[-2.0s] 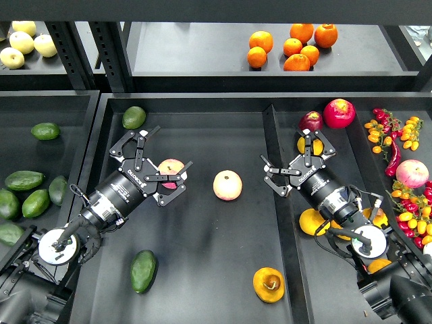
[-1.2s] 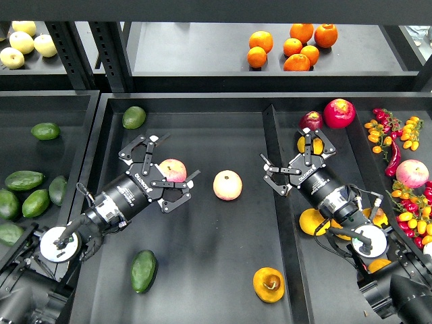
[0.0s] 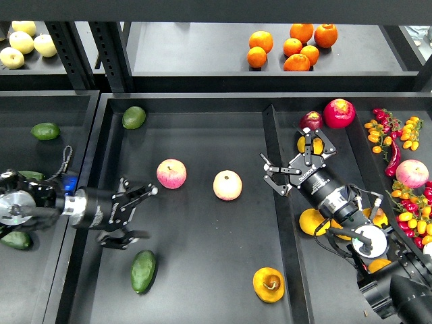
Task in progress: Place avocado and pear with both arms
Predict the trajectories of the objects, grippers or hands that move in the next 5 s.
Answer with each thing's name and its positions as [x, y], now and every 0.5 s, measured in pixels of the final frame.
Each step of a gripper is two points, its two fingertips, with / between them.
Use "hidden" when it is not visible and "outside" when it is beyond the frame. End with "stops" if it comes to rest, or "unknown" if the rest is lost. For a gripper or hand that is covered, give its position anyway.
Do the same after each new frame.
dark green avocado: [143, 271] [143, 271] [143, 271] [143, 271] [143, 271] [143, 272] [144, 272] [144, 272] [143, 263] [115, 230] [71, 204]
robot's left gripper: [166, 198]/[153, 235] [134, 241]/[105, 263] [143, 248]/[112, 265] [149, 254]/[117, 269] [154, 260]/[122, 274] [155, 262]/[123, 276] [153, 267]/[126, 278] [147, 267]/[131, 273] [145, 262]/[136, 265] [117, 228]/[109, 232] [64, 198]/[56, 204]

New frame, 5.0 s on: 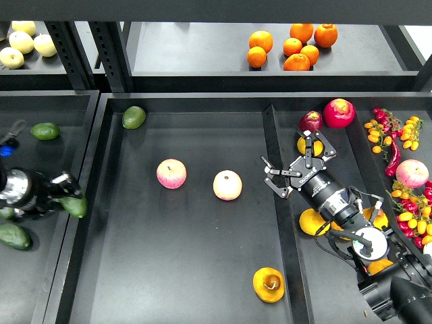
dark green avocado: [72, 205] [44, 202] [5, 202] hidden hidden hidden hidden hidden hidden [0, 257] [0, 257]
robot's left gripper: [67, 199]/[58, 205] [23, 195]/[13, 202] outside outside outside outside outside outside outside [8, 188]/outside [82, 137]/[84, 170]

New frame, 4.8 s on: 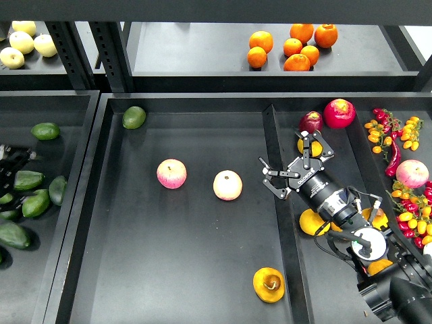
robot's left gripper: [57, 150]/[54, 183] [102, 102]/[119, 137] [152, 113]/[179, 147] [150, 129]/[179, 160] [156, 144]/[185, 174] [158, 152]/[186, 182] stops
robot's right gripper: [300, 133]/[270, 159] [300, 131]/[270, 157] [302, 128]/[271, 153] [301, 128]/[271, 154] [272, 125]/[247, 158] [272, 138]/[263, 180] [285, 182]/[294, 221] [301, 222]/[321, 254] [282, 239]/[304, 269] [274, 255]/[296, 285] [271, 261]/[292, 289]

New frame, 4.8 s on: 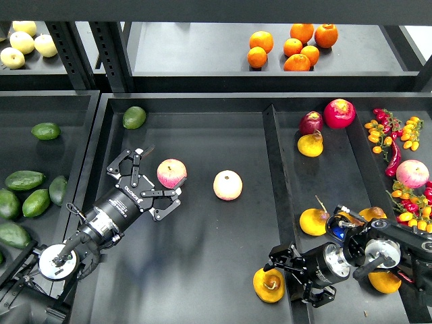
yellow pear: [269, 285] [269, 285] [269, 285] [268, 282] [265, 256] [275, 230] [324, 240] [348, 276] [343, 278] stops
robot's right gripper: [272, 259]/[294, 288] [269, 262]/[288, 287] [269, 269]/[282, 286] [276, 269]/[279, 274] [267, 249]/[268, 251] [287, 218]/[288, 220] [349, 232]/[350, 235] [360, 268]/[362, 273] [357, 263]/[362, 282] [355, 256]/[365, 288] [365, 207]/[365, 240]

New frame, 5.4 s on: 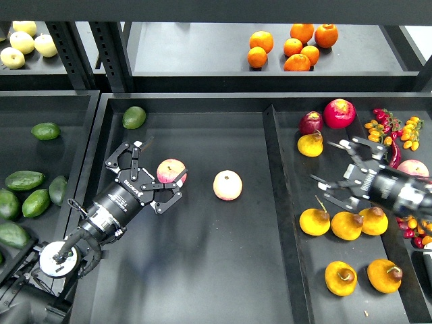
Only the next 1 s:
robot's left gripper: [161, 145]/[190, 175] [153, 138]/[183, 167] [152, 129]/[184, 157]
robot's right gripper: [343, 148]/[328, 178] [287, 137]/[263, 164] [291, 132]/[263, 159]

